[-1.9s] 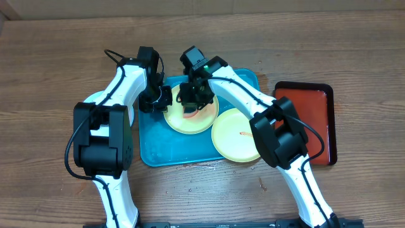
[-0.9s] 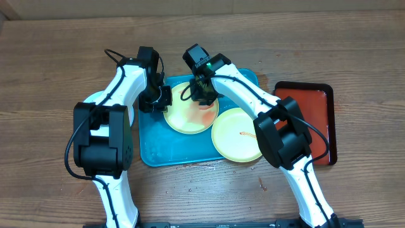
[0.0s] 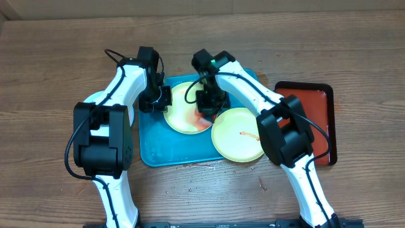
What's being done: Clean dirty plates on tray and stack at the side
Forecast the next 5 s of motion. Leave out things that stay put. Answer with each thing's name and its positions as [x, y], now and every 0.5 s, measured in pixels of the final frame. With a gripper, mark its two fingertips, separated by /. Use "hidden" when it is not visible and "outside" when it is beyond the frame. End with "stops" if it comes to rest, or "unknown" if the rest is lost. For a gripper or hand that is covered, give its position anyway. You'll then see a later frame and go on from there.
yellow plate: [191, 108] [191, 108] [191, 108] [188, 109] [168, 106] [157, 99] [159, 91] [159, 86] [157, 84] [166, 86] [152, 94]
pink and green sponge: [206, 115] [204, 101] [189, 120] [214, 89] [247, 61] [260, 57] stops
robot's left gripper: [165, 111]/[165, 111] [165, 111]/[165, 111] [165, 111]/[165, 111] [164, 111]/[165, 111] [140, 102]/[140, 102] [133, 99]/[133, 99] [140, 87]/[140, 87] [140, 85]/[140, 85] [137, 82]/[137, 82] [138, 79]/[138, 79] [135, 94]/[135, 94]
robot's right gripper: [215, 115]/[215, 115] [207, 96]/[207, 96] [194, 123]/[194, 123] [210, 97]/[210, 97] [254, 63]/[254, 63] [259, 61]/[259, 61] stops

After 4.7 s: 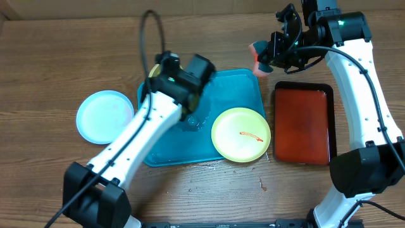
yellow plate: [172, 89] [138, 98] [104, 107] [96, 111] [101, 115] [104, 117] stops
robot's left gripper: [144, 87]/[144, 87] [113, 96]/[114, 96] [71, 129]/[71, 129] [82, 128]/[83, 128] [83, 133]/[86, 129] [94, 123]/[101, 118] [158, 104]/[167, 103] [193, 97]/[204, 98] [207, 119]/[217, 119] [210, 126]/[219, 126] [211, 128]/[220, 128]

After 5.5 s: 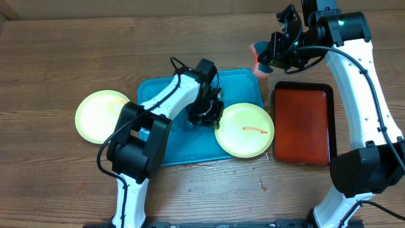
yellow plate: [244, 130] [219, 116] [202, 108] [202, 109] [199, 109] [200, 110] [206, 107] [205, 108] [205, 109] [213, 103] [221, 97]
pink and green sponge: [261, 60] [239, 67] [221, 84] [222, 100] [216, 104] [196, 114] [222, 110] [213, 115] [201, 121] [215, 113] [231, 104]
robot's left gripper: [217, 127]/[217, 127] [185, 111]/[185, 111] [175, 109]/[175, 109] [175, 109]/[175, 109] [173, 109]/[173, 109] [173, 108]/[173, 108] [179, 107]/[179, 107] [176, 108]/[177, 108] [176, 109]/[176, 109] [178, 108]/[178, 108] [176, 97]/[187, 96]
robot's right gripper: [260, 63]/[260, 63] [252, 63]/[252, 63] [222, 87]/[222, 87] [227, 100]/[227, 100] [218, 102]/[218, 102] [194, 116]/[194, 116] [230, 108]/[230, 108] [215, 96]/[215, 96] [198, 122]/[198, 122] [231, 108]/[231, 108] [235, 101]/[235, 101]

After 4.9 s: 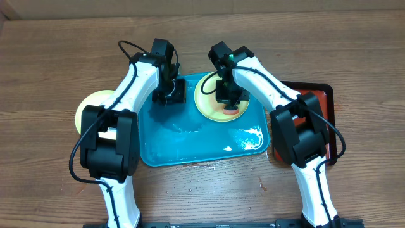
yellow plate: [221, 97] [221, 97] [221, 97] [214, 100] [197, 105] [196, 106] [188, 103] [184, 94] [187, 82] stops
pink and green sponge: [231, 104] [230, 103] [229, 103] [224, 103] [211, 104] [190, 112] [213, 85] [239, 67] [254, 67] stops
robot's left gripper: [175, 102]/[185, 101] [185, 95]/[195, 93] [196, 99]/[200, 98] [190, 103]/[190, 103] [171, 111]/[171, 111] [172, 111]/[172, 111] [167, 109]/[168, 109] [146, 89]/[146, 89] [158, 79]/[158, 79] [154, 74]/[154, 74] [154, 74]/[154, 74]
robot's right gripper: [236, 102]/[236, 102] [235, 101]/[235, 101] [233, 100]/[233, 100] [228, 103]/[228, 103] [222, 97]/[223, 97] [192, 113]/[192, 113] [205, 97]/[205, 97] [250, 67]/[250, 67] [256, 69]/[256, 69] stops

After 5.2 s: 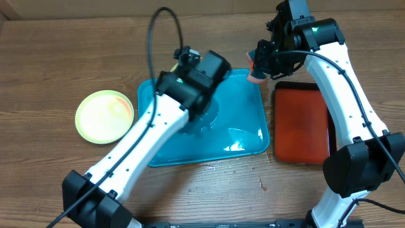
yellow plate: [188, 82] [147, 83] [90, 108] [104, 116] stops
pink and green sponge: [256, 67] [256, 67] [256, 67] [256, 67] [279, 77] [300, 97] [306, 108] [303, 114] [300, 120] stops
robot's left gripper: [162, 82]/[162, 82] [116, 91]/[116, 91] [67, 125]/[67, 125] [74, 136]/[82, 129] [93, 112]/[104, 105] [133, 90]/[151, 87] [138, 86]/[161, 84] stops
robot's right gripper: [257, 70]/[257, 70] [257, 70]/[257, 70] [257, 69]/[257, 69] [257, 70]/[257, 70] [281, 77]/[281, 77] [311, 90]/[311, 90] [307, 116]/[308, 116] [300, 103]/[320, 102] [306, 55]/[350, 52] [327, 86]/[382, 83] [326, 64]/[379, 61]

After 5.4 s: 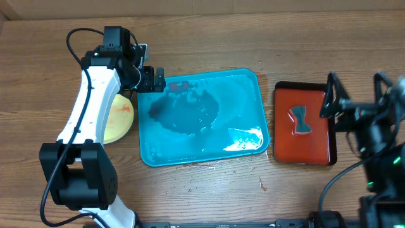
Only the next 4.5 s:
robot's left gripper: [135, 86]/[164, 84] [135, 86]/[164, 84] [135, 86]/[164, 84] [135, 86]/[164, 84] [135, 86]/[164, 84] [124, 71]/[155, 70] [108, 104]/[144, 105] [114, 129]/[147, 130] [112, 134]/[145, 133] [111, 134]/[145, 133]
robot's right gripper: [321, 81]/[369, 77] [303, 120]/[341, 116] [302, 123]/[338, 120] [297, 128]/[331, 126] stops

